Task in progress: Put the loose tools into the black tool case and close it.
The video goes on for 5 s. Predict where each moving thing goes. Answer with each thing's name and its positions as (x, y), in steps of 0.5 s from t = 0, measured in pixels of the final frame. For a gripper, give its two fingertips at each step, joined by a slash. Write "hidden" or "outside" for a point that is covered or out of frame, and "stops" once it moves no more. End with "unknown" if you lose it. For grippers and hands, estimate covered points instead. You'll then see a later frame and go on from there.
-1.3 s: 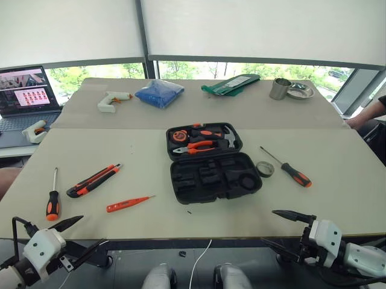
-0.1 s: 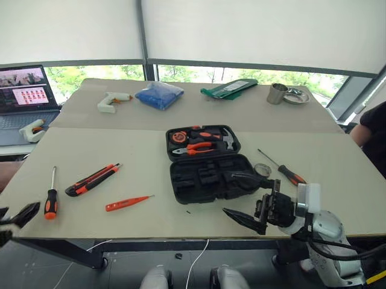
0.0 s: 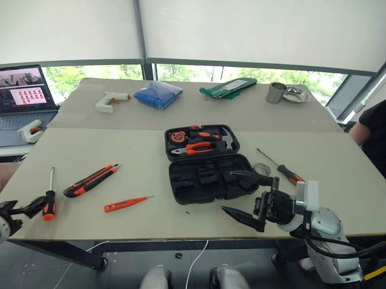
black and orange screwdriver: (50, 199) (102, 184) (154, 169) (198, 160) (196, 164) stops
left gripper: (17, 201)/(48, 196) (81, 184)/(101, 183) (145, 167)/(154, 170) (198, 157)/(198, 162) (199, 161)/(199, 166) (200, 158)/(201, 164) (203, 158)/(203, 162) (200, 155)/(202, 160) (190, 138)/(199, 153) (147, 160)/(157, 184) (128, 181)/(136, 210)
right gripper: (230, 172)/(221, 207) (248, 168)/(236, 198) (266, 163)/(252, 189) (279, 163)/(264, 184) (276, 167)/(260, 190) (272, 171)/(256, 195) (268, 176)/(253, 199) (273, 179)/(257, 201) (306, 180)/(285, 197) (340, 203)/(313, 215) (335, 183)/(311, 196)

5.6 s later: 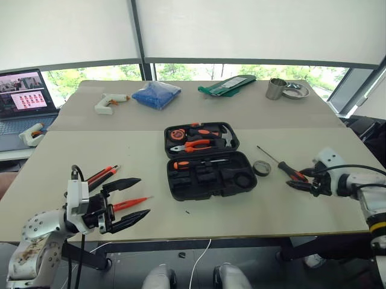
black and orange screwdriver: (289, 170) (294, 148) (252, 158) (219, 165) (218, 164) (217, 165) stops
left gripper: (142, 179)/(151, 210) (144, 176)/(154, 205) (145, 175)/(157, 202) (146, 174)/(159, 200) (146, 176)/(159, 201) (145, 176)/(159, 202) (145, 176)/(159, 202) (145, 176)/(159, 201) (145, 176)/(159, 201) (145, 177)/(159, 202) (115, 183)/(133, 203)
right gripper: (298, 172)/(286, 182) (303, 152)/(295, 158) (261, 155)/(256, 163) (226, 158)/(224, 167) (224, 157)/(222, 167) (222, 145)/(222, 160) (216, 155)/(216, 161) (210, 159)/(210, 163) (206, 160)/(206, 164) (203, 161)/(203, 165) (226, 155)/(224, 166)

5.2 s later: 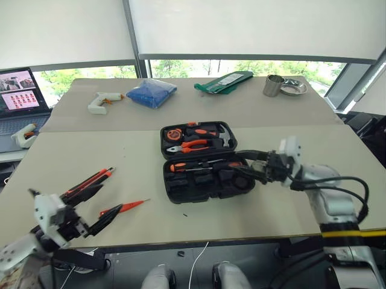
orange voltage tester pen: (123, 207) (123, 207) (123, 207) (123, 207) (139, 199) (177, 181) (192, 173) stops
left gripper: (103, 185)/(122, 204) (56, 200)/(81, 212) (39, 209)/(64, 215) (101, 200)/(111, 213) (140, 194)/(142, 203) (176, 178)/(177, 185) (192, 171)/(192, 177) (194, 170)/(194, 178) (199, 164)/(199, 175) (201, 162)/(201, 171) (198, 172)/(197, 175)
right gripper: (235, 153)/(232, 167) (245, 164)/(237, 189) (245, 168)/(239, 200) (236, 178)/(234, 213) (240, 179)/(238, 213) (257, 168)/(251, 197) (262, 165)/(254, 193) (260, 167)/(252, 195) (257, 169)/(248, 196) (254, 171)/(245, 197) (254, 171)/(245, 197)

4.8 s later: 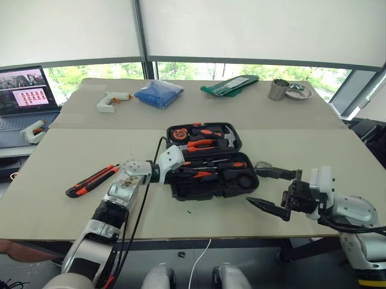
orange and black utility knife: (90, 182) (90, 182) (90, 182) (90, 182) (94, 180) (92, 181) (89, 181) (119, 181) (188, 184) (205, 183) (209, 187)
left gripper: (197, 172)/(197, 175) (198, 172)/(198, 176) (150, 175)/(160, 182) (101, 179)/(122, 188) (45, 210)/(74, 213) (54, 194)/(78, 200) (86, 172)/(100, 181) (122, 174)/(130, 183) (190, 179)/(194, 191) (207, 179)/(209, 191) (210, 182)/(213, 195)
right gripper: (254, 171)/(245, 197) (253, 172)/(245, 197) (252, 170)/(243, 197) (250, 169)/(241, 196) (242, 172)/(233, 202) (237, 171)/(227, 201) (238, 170)/(227, 200) (246, 171)/(235, 200) (266, 173)/(253, 199) (267, 178)/(255, 205) (265, 180)/(253, 206)

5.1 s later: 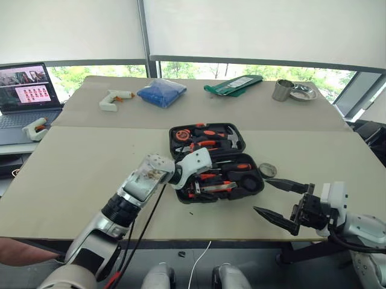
black tape roll: (266, 170) (266, 170) (266, 171) (265, 173) (264, 173) (261, 170) (267, 172) (270, 172) (267, 172) (257, 177) (247, 182)
left gripper: (210, 182)/(214, 196) (213, 178)/(213, 183) (209, 180)/(208, 184) (208, 184)/(207, 188) (204, 184)/(205, 193) (153, 160)/(160, 187) (160, 167)/(166, 194) (163, 168)/(170, 196) (165, 170)/(172, 198) (169, 174)/(174, 204) (168, 174)/(174, 202)
right gripper: (265, 180)/(253, 207) (264, 181)/(252, 207) (264, 181)/(252, 207) (266, 181)/(253, 206) (282, 183)/(267, 206) (327, 197)/(306, 214) (281, 170)/(272, 190) (270, 171)/(265, 183) (266, 173)/(262, 181) (256, 177)/(254, 187) (251, 176)/(249, 190)

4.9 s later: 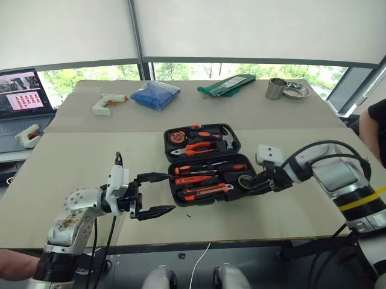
black and orange screwdriver: (195, 169) (195, 169) (193, 168) (190, 170) (186, 177) (184, 183) (184, 185) (186, 189) stops
black and orange screwdriver: (224, 169) (224, 169) (221, 168) (219, 172) (215, 184) (213, 192) (213, 194) (217, 195) stops
orange voltage tester pen: (195, 179) (195, 179) (193, 179) (188, 182) (181, 190) (178, 196) (177, 197) (181, 203) stops
orange and black utility knife: (205, 192) (205, 192) (203, 192) (197, 195) (189, 205) (185, 212) (184, 214) (189, 220) stops
black tape roll: (247, 182) (247, 183) (244, 182) (241, 188) (236, 203) (233, 213) (233, 216) (239, 217) (240, 217) stops
black tool case: (210, 166) (210, 166) (207, 166) (204, 168) (200, 177) (198, 184) (197, 185) (201, 188) stops
left gripper: (171, 176)/(176, 206) (155, 166)/(165, 188) (156, 161)/(161, 167) (164, 166)/(166, 168) (160, 171)/(162, 174) (158, 175)/(159, 178) (157, 176)/(159, 180) (153, 179)/(157, 185) (113, 174)/(129, 181) (155, 162)/(161, 166) (169, 162)/(171, 166)
right gripper: (249, 181)/(247, 193) (259, 159)/(256, 178) (253, 155)/(252, 161) (242, 159)/(242, 161) (238, 172)/(238, 176) (239, 181)/(239, 185) (240, 184)/(240, 188) (249, 180)/(248, 183) (284, 179)/(272, 192) (249, 160)/(246, 166) (236, 162)/(236, 165)

